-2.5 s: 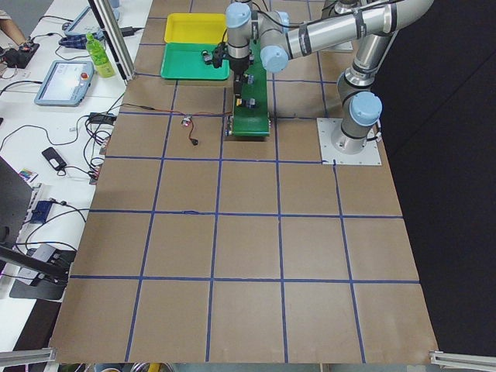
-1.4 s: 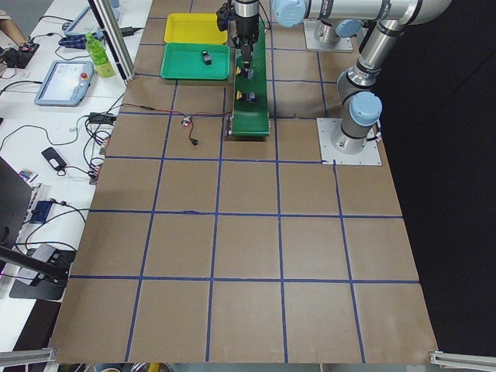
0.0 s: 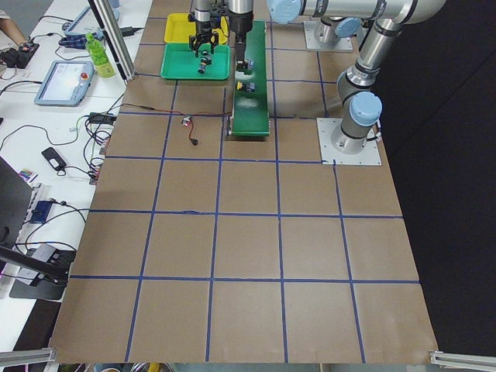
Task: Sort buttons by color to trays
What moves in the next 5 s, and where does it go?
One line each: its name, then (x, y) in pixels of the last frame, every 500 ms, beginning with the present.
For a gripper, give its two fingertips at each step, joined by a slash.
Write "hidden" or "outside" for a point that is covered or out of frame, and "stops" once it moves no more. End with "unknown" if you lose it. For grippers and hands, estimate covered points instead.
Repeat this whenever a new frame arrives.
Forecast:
yellow push button: (245, 64) (245, 62) (245, 60) (245, 58) (245, 55) (245, 53) (245, 51) (245, 49) (245, 46) (245, 44) hidden
yellow push button: (246, 87) (246, 85) (246, 82) (246, 80) (246, 77) (246, 74) (246, 72) (246, 69) (246, 67) (246, 64) (246, 62)
robot's right gripper: (200, 59)/(211, 56) (206, 40)/(220, 34) (230, 16)/(237, 6) (243, 22)/(249, 12) (245, 25)/(249, 14) (249, 28)/(252, 17) (252, 39)/(255, 29) (252, 47)/(254, 36) (249, 51)/(252, 41) (249, 47)/(251, 43) (231, 30)/(234, 27)

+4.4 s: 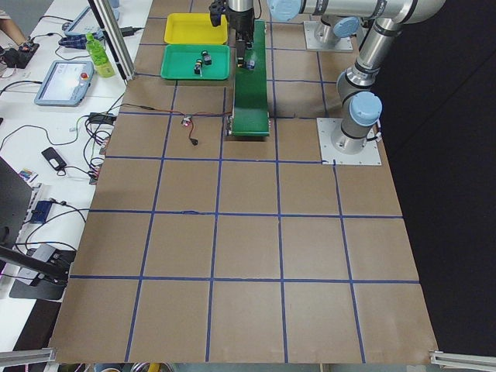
yellow push button: (245, 44) hidden hidden (201, 21) (201, 24) (201, 29) stops
yellow push button: (246, 64) (246, 62) (246, 61) (246, 58) (246, 56) (246, 54) (246, 51) (246, 48) (246, 46) stops
robot's right gripper: (250, 49)/(252, 44) (238, 35)/(240, 32) (213, 26)/(216, 22) (205, 27)/(206, 24) (206, 26)/(209, 20) (218, 10)/(222, 0) (247, 8)/outside (250, 20)/(252, 10) (243, 34)/(245, 25) (242, 43)/(244, 33) (244, 46)/(246, 39)

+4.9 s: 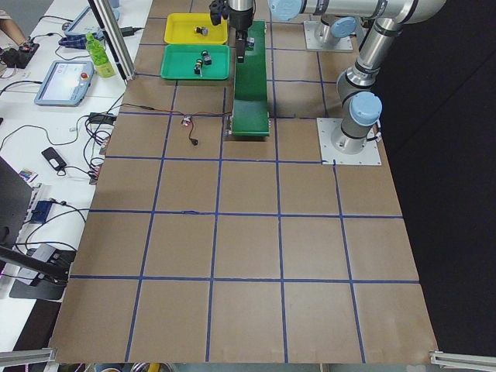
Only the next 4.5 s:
yellow push button: (246, 43) hidden hidden hidden (203, 33) stops
robot's right gripper: (244, 46)/(246, 38) (245, 44)/(246, 40) (227, 28)/(228, 24) (203, 26)/(206, 22) (200, 30)/(202, 25) (203, 17)/(208, 7) outside outside outside outside

